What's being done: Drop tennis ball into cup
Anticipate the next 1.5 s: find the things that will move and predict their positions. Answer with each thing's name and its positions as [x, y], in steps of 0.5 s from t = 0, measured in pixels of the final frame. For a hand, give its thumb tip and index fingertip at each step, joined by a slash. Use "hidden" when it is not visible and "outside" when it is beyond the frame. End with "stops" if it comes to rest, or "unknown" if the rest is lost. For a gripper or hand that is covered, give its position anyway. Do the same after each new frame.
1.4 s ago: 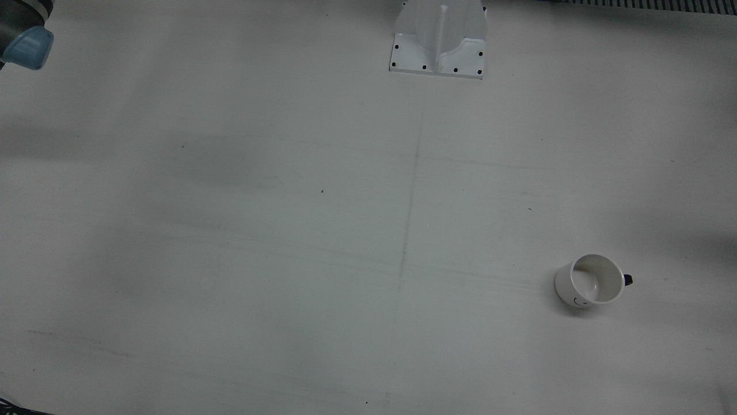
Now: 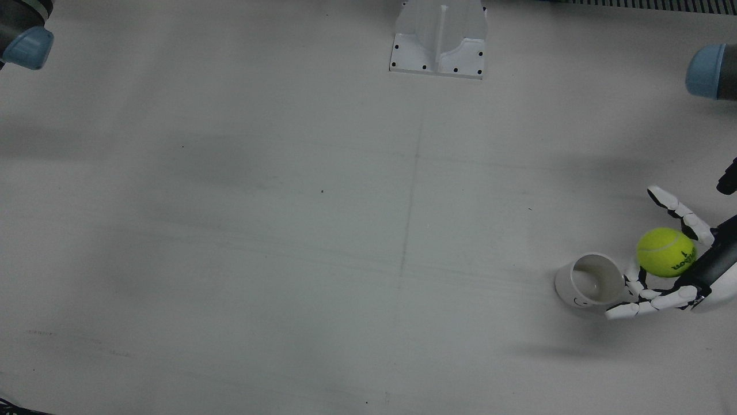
yellow tennis ball: [666, 252] [588, 277] [590, 281] [591, 284]
five-fingered robot hand: [649, 189]/[607, 315] [642, 188]/[637, 342] [692, 200]/[697, 353] [723, 207]/[736, 360]

